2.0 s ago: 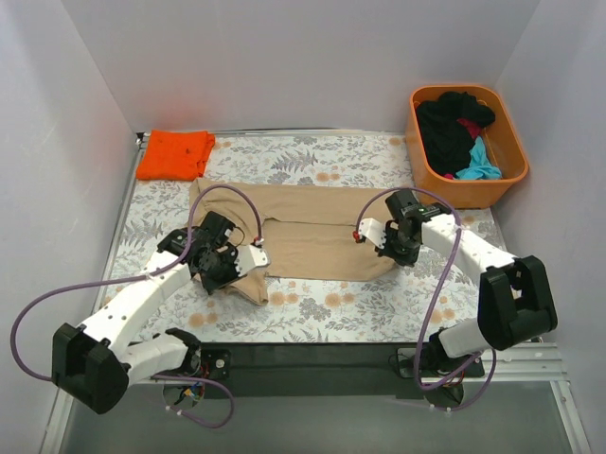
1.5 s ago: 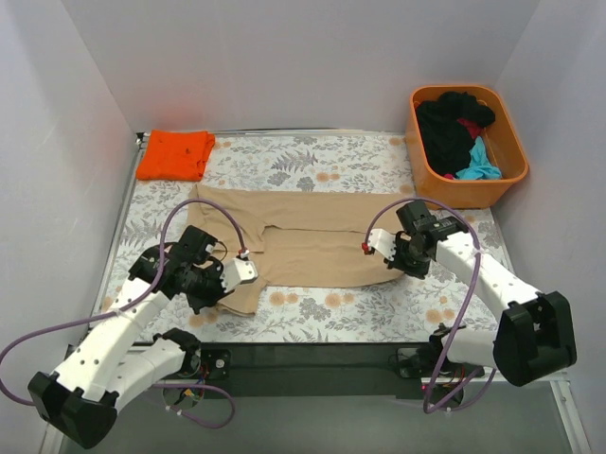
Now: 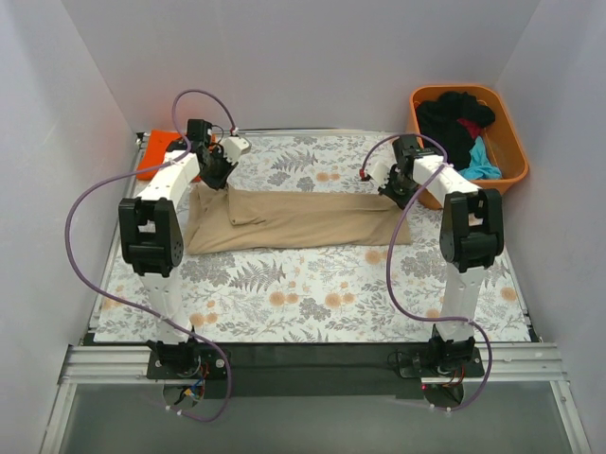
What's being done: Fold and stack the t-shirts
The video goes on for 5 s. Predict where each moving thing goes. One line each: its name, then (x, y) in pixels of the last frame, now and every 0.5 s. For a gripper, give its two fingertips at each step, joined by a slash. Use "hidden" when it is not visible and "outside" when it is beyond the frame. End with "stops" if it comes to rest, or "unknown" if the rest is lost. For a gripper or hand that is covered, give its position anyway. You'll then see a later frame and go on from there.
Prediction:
robot's left gripper: (223, 186)/(225, 187) (225, 187)/(237, 195) (237, 200)/(246, 207) (240, 214)/(248, 223) (240, 213)/(242, 216) (239, 213)/(244, 220) (252, 201)/(253, 203) (250, 206)/(257, 217) (237, 216)/(242, 225) (251, 192)/(252, 194) (262, 188)/(273, 201)
robot's right gripper: (403, 208)/(403, 207) (397, 214)/(406, 198) (395, 217)/(400, 209) (399, 235)/(403, 228) (402, 240)/(406, 234) (402, 240)/(406, 234) (403, 240)/(406, 234) stops

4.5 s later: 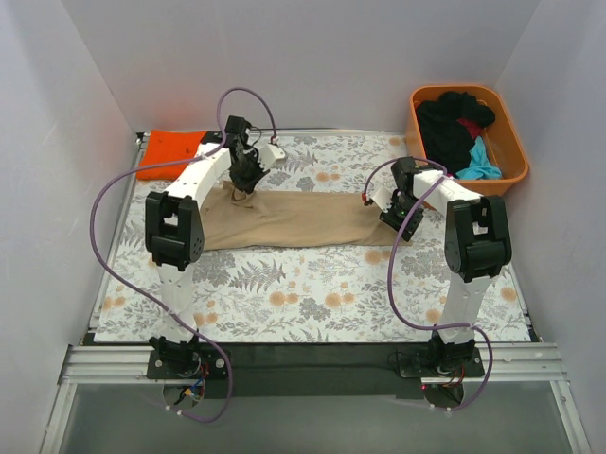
tan t-shirt: (294, 219) (294, 219) (294, 219) (308, 221) (322, 224) (325, 224) (322, 228) (309, 233) (301, 229) stops
robot's left gripper: (251, 192)/(252, 194) (262, 188)/(273, 201) (239, 208)/(252, 211) (243, 224)/(255, 225) (271, 181)/(286, 183) (279, 162)/(293, 166) (281, 190)/(293, 192) (281, 197)/(294, 199) (295, 192)/(306, 195) (287, 144)/(305, 150) (276, 159)/(283, 160)
robot's right gripper: (406, 241)/(410, 235) (407, 237)/(410, 231) (390, 229)/(393, 223) (396, 267)/(397, 262) (351, 298)/(350, 290) (368, 249)/(370, 244) (369, 277)/(370, 273) (328, 298)/(329, 295) (299, 296)/(301, 292) (319, 271)/(319, 257) (335, 262)/(336, 258)

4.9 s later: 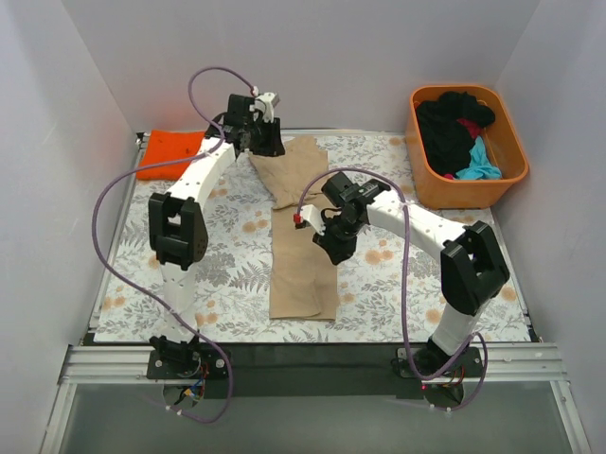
tan t-shirt: (300, 225) (303, 226) (303, 226) (303, 225) (303, 225) (303, 225) (303, 225) (303, 225) (302, 226) (302, 225) (302, 209)
robot's left gripper: (277, 151)/(284, 152) (273, 176)/(280, 176) (279, 163)/(295, 165) (244, 153)/(258, 172) (250, 292)/(250, 306) (265, 305)/(258, 325) (271, 312)/(266, 330) (280, 310)/(276, 321) (276, 315)/(275, 319) (278, 307)/(278, 311) (276, 242)/(276, 245)
robot's right gripper: (334, 264)/(334, 259) (341, 258)/(343, 255) (344, 258)/(347, 250) (357, 278)/(357, 260) (345, 326)/(338, 313) (336, 321)/(330, 309) (334, 321)/(328, 310) (333, 317)/(332, 315) (334, 316)/(334, 314) (331, 309)/(331, 307) (336, 249)/(336, 247)

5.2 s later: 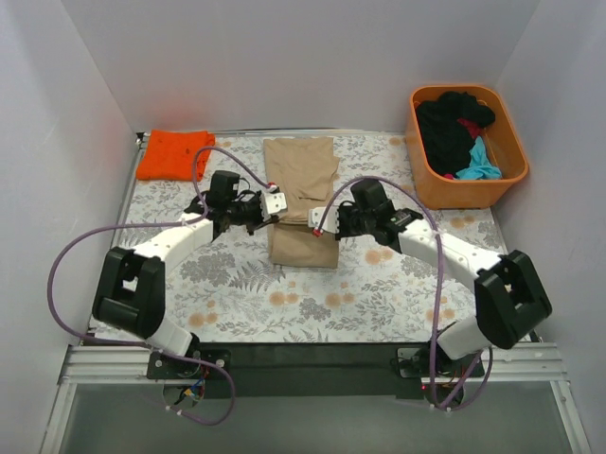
tan t-shirt: (302, 202) (301, 197) (301, 197) (301, 197) (301, 197) (300, 199) (296, 223) (297, 233) (297, 229) stops
robot's left gripper: (278, 218)/(278, 221) (276, 203)/(276, 206) (261, 193)/(267, 209) (272, 253)/(272, 271) (275, 250)/(275, 266) (275, 252)/(274, 256) (271, 268)/(271, 271) (269, 235)/(270, 239) (266, 199)/(267, 202) (268, 192)/(270, 194) (261, 180)/(269, 189)
robot's right gripper: (336, 220)/(336, 218) (328, 199)/(328, 197) (338, 199)/(340, 183) (338, 264)/(336, 250) (334, 261)/(331, 249) (332, 255)/(331, 253) (334, 267)/(334, 265) (335, 232)/(335, 230) (332, 200)/(332, 198) (328, 190)/(328, 188) (327, 187)/(331, 172)

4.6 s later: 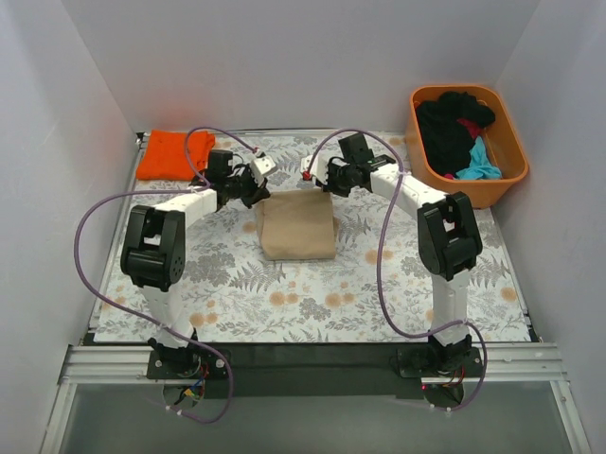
robot's left gripper: (268, 193)/(269, 195) (260, 174)/(269, 182) (277, 231)/(284, 231) (277, 243)/(284, 238) (233, 203)/(241, 196) (191, 213)/(202, 200) (194, 228)/(205, 213) (211, 247)/(223, 230) (233, 245)/(243, 230) (257, 244)/(266, 231) (250, 240)/(257, 226)
robot's right gripper: (327, 190)/(327, 188) (328, 182)/(333, 166) (319, 225)/(323, 217) (318, 249)/(323, 246) (303, 194)/(312, 183) (255, 227)/(267, 208) (256, 227)/(268, 211) (260, 221)/(263, 219) (261, 211)/(262, 210) stops

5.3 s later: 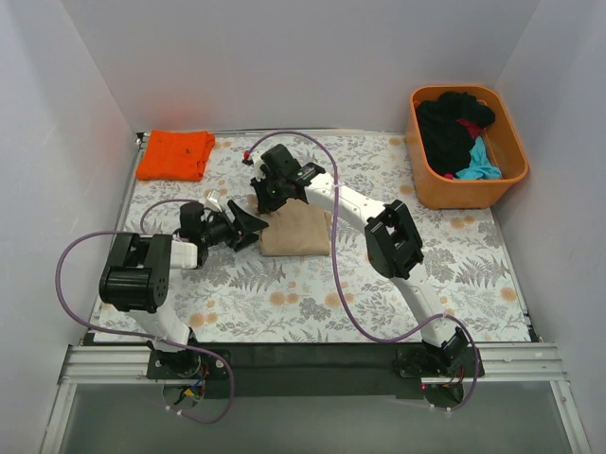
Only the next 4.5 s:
tan t-shirt: (294, 222) (294, 221) (294, 221) (294, 220) (283, 210) (239, 178) (199, 142) (194, 138) (186, 145) (181, 148)
robot's left gripper: (259, 235)/(267, 223) (267, 225)/(273, 218) (276, 229)/(282, 218) (278, 224)/(281, 219) (265, 209)/(269, 207) (218, 177)/(223, 177) (188, 136)/(193, 136) (180, 132)/(185, 132) (167, 141)/(172, 141) (158, 153)/(166, 153)
robot's right gripper: (260, 211)/(261, 210) (260, 210)/(261, 209) (261, 208)/(262, 208) (260, 209)/(263, 207) (271, 178)/(298, 163) (305, 175)/(333, 161) (306, 179)/(333, 164) (306, 181)/(333, 167) (305, 181)/(332, 167) (305, 187)/(332, 173)

